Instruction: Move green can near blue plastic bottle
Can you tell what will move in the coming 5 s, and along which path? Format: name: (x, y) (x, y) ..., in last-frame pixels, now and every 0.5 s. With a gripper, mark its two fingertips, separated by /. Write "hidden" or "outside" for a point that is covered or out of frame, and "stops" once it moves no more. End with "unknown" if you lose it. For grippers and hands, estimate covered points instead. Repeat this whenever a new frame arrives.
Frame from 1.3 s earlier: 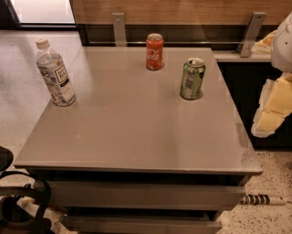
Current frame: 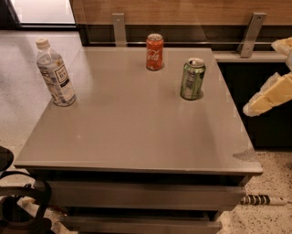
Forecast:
white robot gripper with yellow fingers: (245, 111)/(273, 45) (237, 103)/(269, 45) (229, 95)/(264, 45) (216, 91)/(247, 45) (205, 89)/(234, 48) (197, 90)/(222, 52) (190, 92)/(210, 57) (187, 89)/(204, 59) (185, 84)/(197, 63) (184, 79)/(192, 66) (182, 79)/(190, 66)

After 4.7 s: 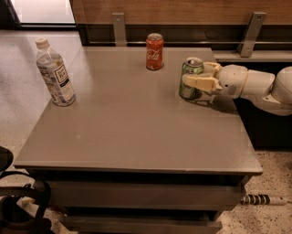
green soda can: (191, 79) (189, 77) (185, 71) (166, 72) (143, 75) (107, 77) (103, 79) (90, 85) (78, 92) (72, 97) (71, 100)
white robot gripper with yellow fingers: (183, 79)/(192, 66) (181, 77)/(189, 64) (177, 71)/(186, 57) (156, 73)/(167, 57) (131, 76)/(144, 58) (94, 80)/(105, 60) (90, 81)/(101, 62) (77, 88)/(88, 69) (63, 94)/(74, 75) (58, 99)/(69, 80) (58, 101)/(68, 83)

